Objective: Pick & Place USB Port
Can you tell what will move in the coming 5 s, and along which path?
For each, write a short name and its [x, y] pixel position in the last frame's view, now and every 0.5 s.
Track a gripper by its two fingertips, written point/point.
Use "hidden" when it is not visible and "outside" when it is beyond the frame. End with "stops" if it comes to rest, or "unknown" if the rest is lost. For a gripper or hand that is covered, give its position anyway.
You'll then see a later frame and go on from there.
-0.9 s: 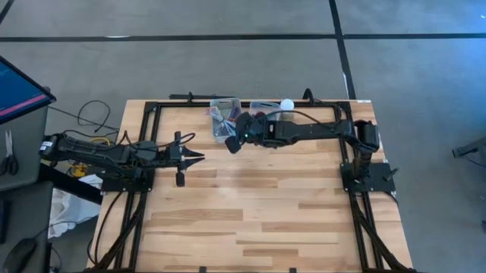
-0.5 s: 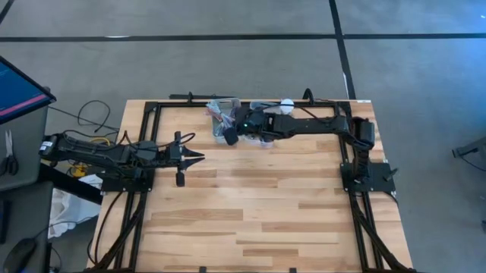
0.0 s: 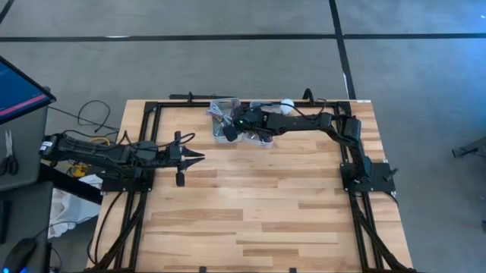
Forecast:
robot's left gripper: [205, 156]/[205, 158] [205, 156]/[205, 158] [205, 156]/[205, 158] [205, 156]/[205, 158] [205, 156]/[205, 158] [203, 154]/[203, 156] [196, 149]/[196, 151] [184, 158]/[184, 159] [186, 158]/[186, 158] [174, 152]/[174, 152] [174, 153]/[174, 153]
robot's right gripper: [233, 122]/[233, 122] [232, 123]/[232, 123] [232, 123]/[233, 122] [227, 125]/[228, 123] [241, 129]/[242, 126] [252, 127]/[252, 124] [264, 138]/[264, 137] [281, 149]/[281, 148] [292, 151]/[292, 151] [311, 146]/[311, 146] [317, 147]/[317, 147]

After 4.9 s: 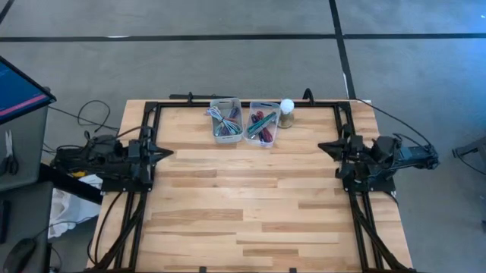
robot's left gripper: [174, 152]/[174, 153] [177, 161]/[177, 161] [187, 166]/[187, 166] [190, 169]/[190, 169] stops
robot's right gripper: [318, 146]/[318, 146] [313, 150]/[313, 150] [310, 153]/[310, 153] [308, 157]/[308, 157] stops

